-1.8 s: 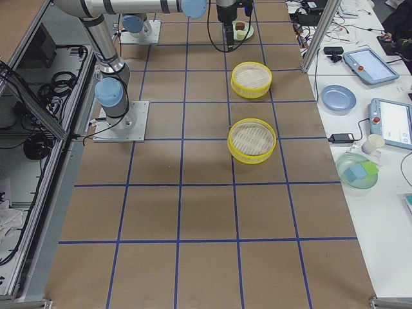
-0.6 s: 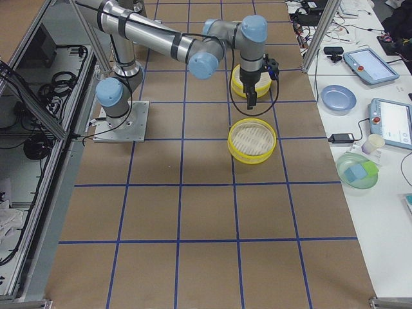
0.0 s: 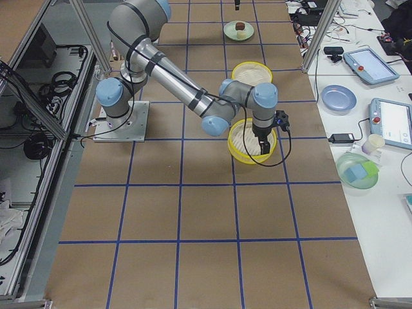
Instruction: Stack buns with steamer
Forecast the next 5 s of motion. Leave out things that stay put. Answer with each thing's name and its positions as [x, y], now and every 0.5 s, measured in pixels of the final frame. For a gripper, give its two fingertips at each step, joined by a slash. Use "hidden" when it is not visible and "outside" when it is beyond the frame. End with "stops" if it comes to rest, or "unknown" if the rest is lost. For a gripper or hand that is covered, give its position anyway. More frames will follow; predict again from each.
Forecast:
yellow steamer basket: [252, 140] [252, 140] [252, 140] [252, 140] [252, 138] [252, 136] [252, 129] [253, 119] [255, 110] [257, 100] [257, 90]
white bun: [241, 34] [241, 34] [241, 34] [242, 34] [250, 34] [258, 34] [256, 46] [251, 63] hidden hidden hidden
robot's left gripper: [237, 3]/[238, 11] [242, 14]/[240, 22] [244, 24]/[240, 32] [243, 32]/[240, 37] [249, 28]/[249, 29] [260, 31]/[260, 32] [258, 51]/[258, 51] [252, 66]/[252, 66] [252, 62]/[252, 65] [256, 57]/[256, 60] [258, 38]/[259, 44]
robot's right gripper: [258, 137]/[263, 154] [258, 148]/[263, 164] [257, 152]/[261, 164] [257, 157]/[258, 161] [256, 158]/[257, 159] [257, 155]/[257, 156] [259, 147]/[259, 148] [258, 135]/[259, 137] [260, 126]/[260, 127] [260, 117]/[260, 119] [259, 97]/[259, 98]

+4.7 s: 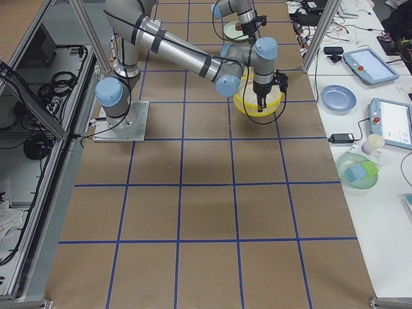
yellow steamer basket: [257, 95] [256, 86] [255, 77] [254, 70] stops
brown bun: [240, 26] hidden hidden hidden hidden hidden hidden hidden hidden [251, 10] hidden
robot's left gripper: [258, 51]/[258, 56] [257, 25]/[257, 32] [250, 16]/[250, 23] [245, 19]/[243, 26] [243, 22]/[242, 29] [242, 24]/[241, 30] [242, 27]/[242, 28] [248, 17]/[248, 18] [251, 12]/[251, 13] [253, 12]/[253, 13] [254, 13]/[254, 13]
robot's right gripper: [260, 109]/[260, 110] [257, 88]/[257, 89] [253, 80]/[253, 81] [252, 80]/[252, 81] [252, 82]/[252, 83] [251, 83]/[251, 84] [252, 83]/[252, 84] [253, 84]/[253, 85] [252, 84]/[252, 85] stops

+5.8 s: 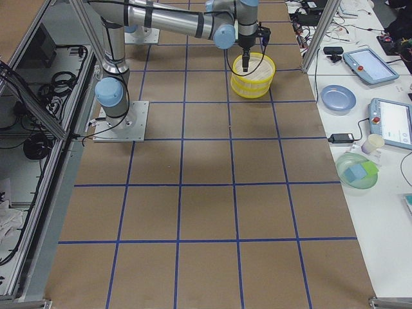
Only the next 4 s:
brown bun: hidden [254, 40] [255, 49] [256, 60] [256, 66] stops
robot's left gripper: [255, 27]/[256, 27] [257, 40]/[257, 40] [255, 56]/[256, 56] [252, 54]/[257, 55] [251, 32]/[255, 36] [240, 2]/[243, 10] outside outside outside
robot's right gripper: [246, 58]/[245, 70] [229, 40]/[229, 53] [220, 37]/[222, 50] stops

